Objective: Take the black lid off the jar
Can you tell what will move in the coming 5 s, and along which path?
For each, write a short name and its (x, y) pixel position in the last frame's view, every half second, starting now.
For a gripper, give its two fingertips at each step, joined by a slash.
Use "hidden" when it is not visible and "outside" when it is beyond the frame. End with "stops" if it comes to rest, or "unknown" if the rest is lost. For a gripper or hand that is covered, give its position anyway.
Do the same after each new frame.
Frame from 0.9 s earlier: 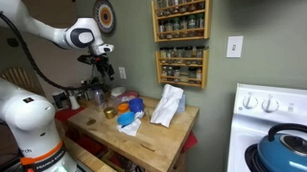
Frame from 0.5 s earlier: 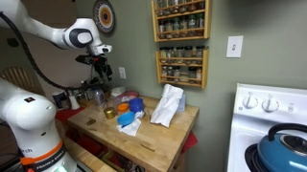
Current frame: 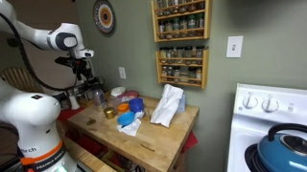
gripper: (90, 83)/(81, 81) (89, 83)/(80, 80) (93, 85)/(84, 82) (100, 86)/(91, 84) (102, 88)/(94, 86) (103, 88)/(95, 86) (102, 88)/(96, 87) stops

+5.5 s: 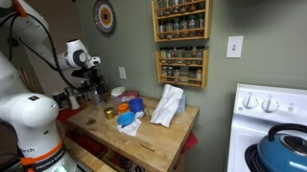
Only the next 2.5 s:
black jar lid: (101, 89) (102, 89) (104, 89) (105, 90) (106, 93) (107, 95)
gripper: (102, 86)/(100, 86) (101, 86)/(101, 86) (104, 87)/(102, 87) (108, 92)/(102, 91) (106, 95)/(99, 93) (104, 89)/(93, 87)

